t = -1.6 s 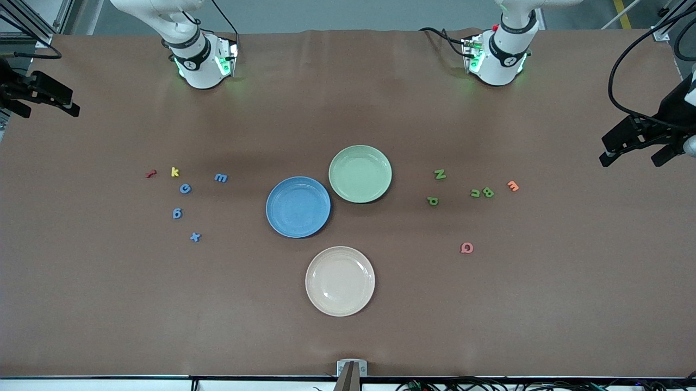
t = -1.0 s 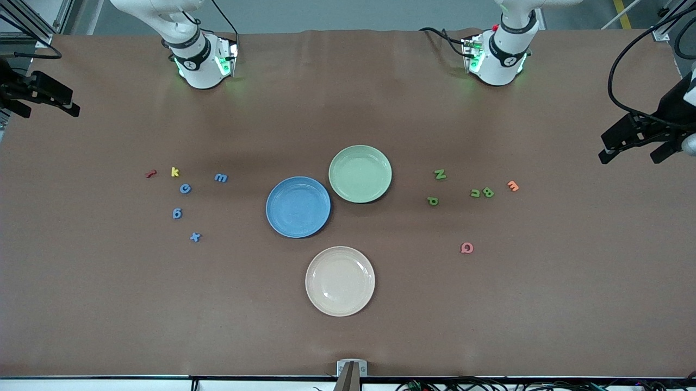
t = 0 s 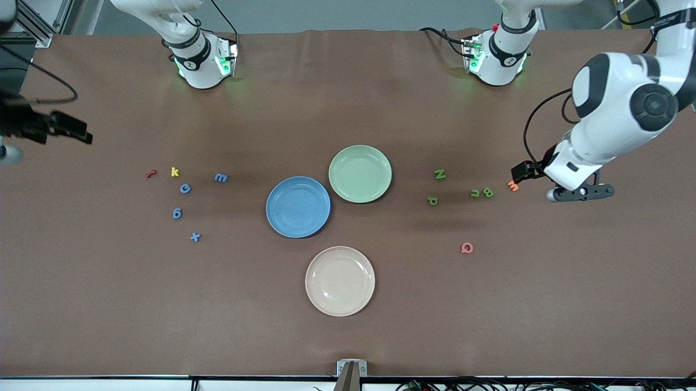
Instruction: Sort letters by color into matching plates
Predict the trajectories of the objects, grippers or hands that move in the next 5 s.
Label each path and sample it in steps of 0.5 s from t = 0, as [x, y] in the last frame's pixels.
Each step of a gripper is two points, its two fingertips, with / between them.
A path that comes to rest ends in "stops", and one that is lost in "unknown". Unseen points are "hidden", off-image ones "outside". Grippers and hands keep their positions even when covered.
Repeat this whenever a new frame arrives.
blue letter c: [185, 189] [185, 189] [185, 189] [185, 189] [185, 189] [185, 189] [185, 189] [185, 189] hidden hidden [283, 202]
robot's left gripper: [515, 182]/[549, 179] [490, 197]/[517, 185] [484, 193]/[508, 180] [481, 195]/[502, 182] [482, 197]/[500, 185] [482, 199]/[497, 188] [485, 198]/[494, 191] [487, 199]/[493, 195] [472, 186]/[479, 182] [415, 166]/[423, 161] [384, 163]/[391, 158]
robot's right gripper: [49, 141]/[91, 141] [91, 192]/[127, 193] [136, 198]/[165, 199] [153, 192]/[179, 193] [168, 191]/[188, 193] [174, 191]/[194, 192] [176, 190]/[195, 191] [181, 190]/[191, 191] [201, 191]/[211, 193] [258, 192]/[267, 196] [269, 198]/[287, 206]

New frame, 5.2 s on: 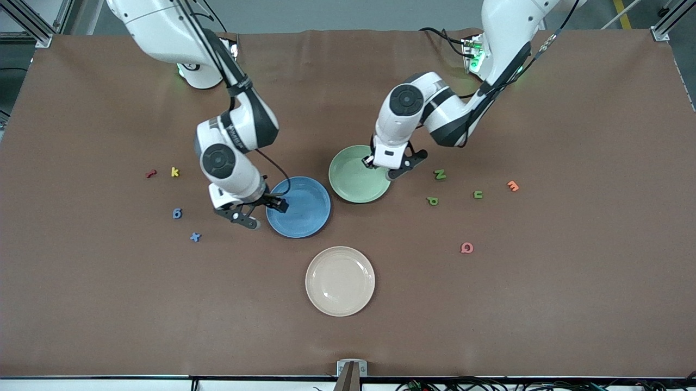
blue letter g: [177, 214] hidden hidden [177, 214] hidden hidden hidden hidden [282, 216] stops
robot's left gripper: [375, 166]/[382, 161] [358, 168]/[365, 163] [355, 165]/[361, 160] [351, 172]/[366, 161] [369, 187]/[392, 171] [401, 196]/[428, 182] [435, 192]/[463, 183] [461, 188]/[488, 182] [473, 189]/[500, 186] [463, 191]/[488, 190] [469, 194]/[491, 194]
robot's right gripper: [258, 199]/[282, 209] [199, 217]/[221, 222] [152, 221]/[169, 222] [160, 217]/[176, 219] [165, 214]/[182, 214] [172, 215]/[179, 215] [209, 211]/[216, 212] [269, 197]/[276, 201] [270, 193]/[286, 203] [227, 208]/[250, 216] [177, 231]/[196, 234]

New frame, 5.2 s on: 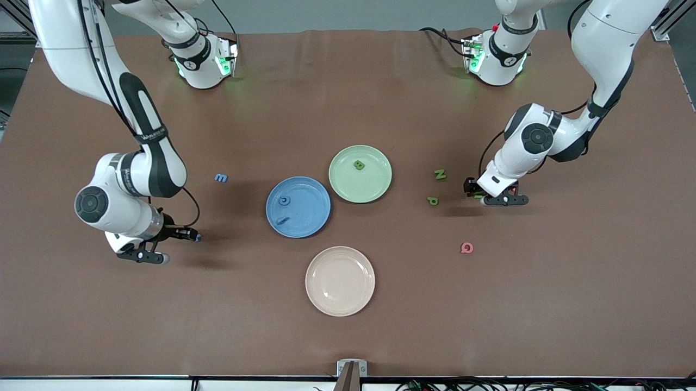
blue letter x: [196, 237] hidden hidden hidden hidden hidden hidden [301, 213] stops
green letter u: [478, 194] hidden hidden hidden hidden hidden hidden hidden hidden [374, 166] [374, 166]
robot's left gripper: [469, 195]/[489, 195] [470, 196]/[484, 196] [472, 198]/[480, 198] [460, 197]/[468, 197] [425, 182]/[433, 180] [387, 166]/[394, 164] [370, 162]/[378, 160] [364, 166]/[379, 161] [371, 178]/[396, 169] [400, 180]/[426, 173] [421, 179]/[447, 172]
robot's right gripper: [176, 236]/[194, 238] [183, 239]/[201, 241] [187, 239]/[204, 241] [191, 240]/[198, 241] [224, 228]/[231, 230] [288, 203]/[296, 206] [273, 202]/[295, 213] [242, 205]/[255, 210] [218, 186]/[232, 189] [208, 180]/[222, 182] [203, 179]/[223, 182]

